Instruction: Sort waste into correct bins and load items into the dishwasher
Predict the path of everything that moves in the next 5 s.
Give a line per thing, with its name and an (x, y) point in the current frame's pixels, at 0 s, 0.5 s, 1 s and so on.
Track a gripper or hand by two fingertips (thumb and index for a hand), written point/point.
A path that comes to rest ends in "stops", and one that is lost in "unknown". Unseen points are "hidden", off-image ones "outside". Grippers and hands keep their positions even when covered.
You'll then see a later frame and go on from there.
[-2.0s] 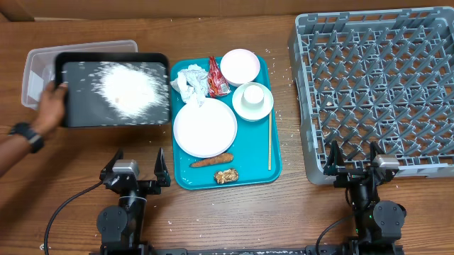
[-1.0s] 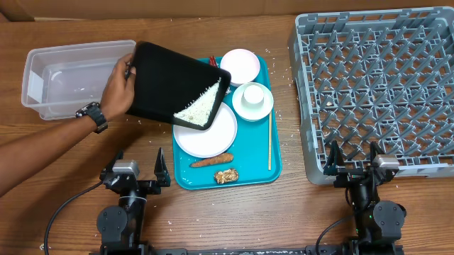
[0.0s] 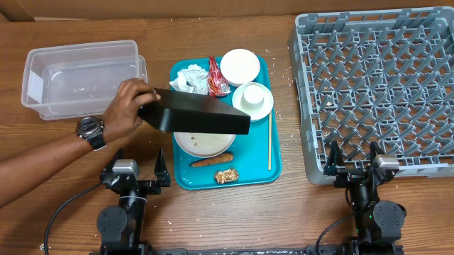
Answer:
black tray: (193, 112) (133, 112) (72, 112) (48, 143) (72, 163) (82, 170) stops
hand with wristwatch: (157, 96)/(153, 89) (99, 112)/(92, 112) (40, 128)/(31, 134) (12, 155)/(8, 162) (32, 168)/(24, 168) (36, 174)/(27, 170) (29, 175)/(19, 170) outside outside outside outside

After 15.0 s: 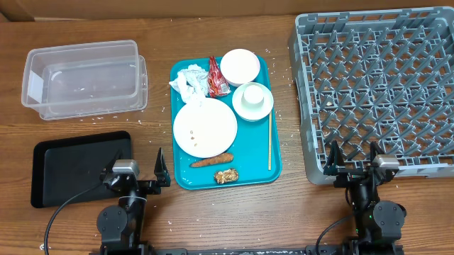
robot's left gripper: (122, 150)/(159, 149) (122, 150)/(159, 149) (122, 150)/(159, 149) (122, 150)/(159, 149) (116, 150)/(154, 147) (143, 148)/(177, 155) (153, 143)/(186, 159) (159, 122)/(190, 133) (199, 126)/(229, 136) (217, 138)/(247, 154) (211, 129)/(242, 140)

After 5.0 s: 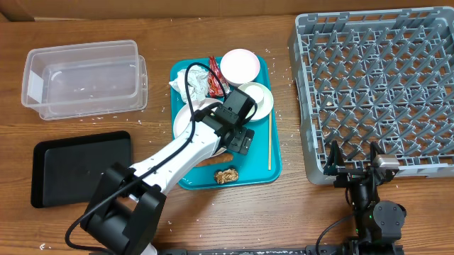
large white plate: (205, 127) (205, 127) (205, 127) (205, 127) (205, 127) (205, 128) (207, 128) (206, 125) (199, 118) (175, 108) (147, 94)
pile of white rice: (205, 127) (205, 127) (205, 127) (205, 127) (205, 127) (205, 128) (207, 128) (207, 125) (201, 119) (179, 109) (150, 96)
robot's left gripper: (211, 129)/(242, 140) (212, 132)/(242, 142) (220, 128)/(241, 135) (222, 133)/(243, 141) (224, 133)/(239, 140) (229, 137)/(236, 140) (235, 140)/(236, 140) (235, 135)/(235, 135) (230, 128)/(230, 128) (209, 112)/(210, 112) (183, 92)/(183, 92)

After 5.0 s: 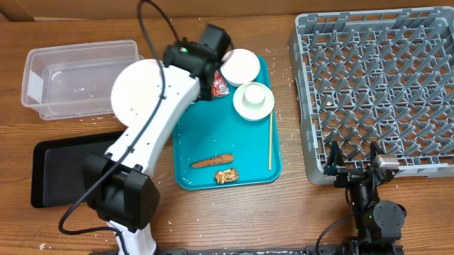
large white plate: (147, 94) (112, 120) (85, 141) (90, 142) (95, 143) (100, 144) (104, 143) (100, 147) (84, 142) (82, 141) (80, 139)
pile of white rice: (150, 96) hidden hidden hidden (92, 154) (94, 156) (98, 160) (96, 169) stops
robot's left gripper: (183, 92)/(183, 92) (144, 99)/(145, 99) (108, 113)/(108, 113) (114, 109)/(114, 109) (111, 110)/(111, 109) (116, 107)/(116, 107) (107, 110)/(107, 109) (95, 115)/(95, 115) (75, 114)/(75, 114) (65, 114)/(65, 114) (64, 110)/(64, 110)

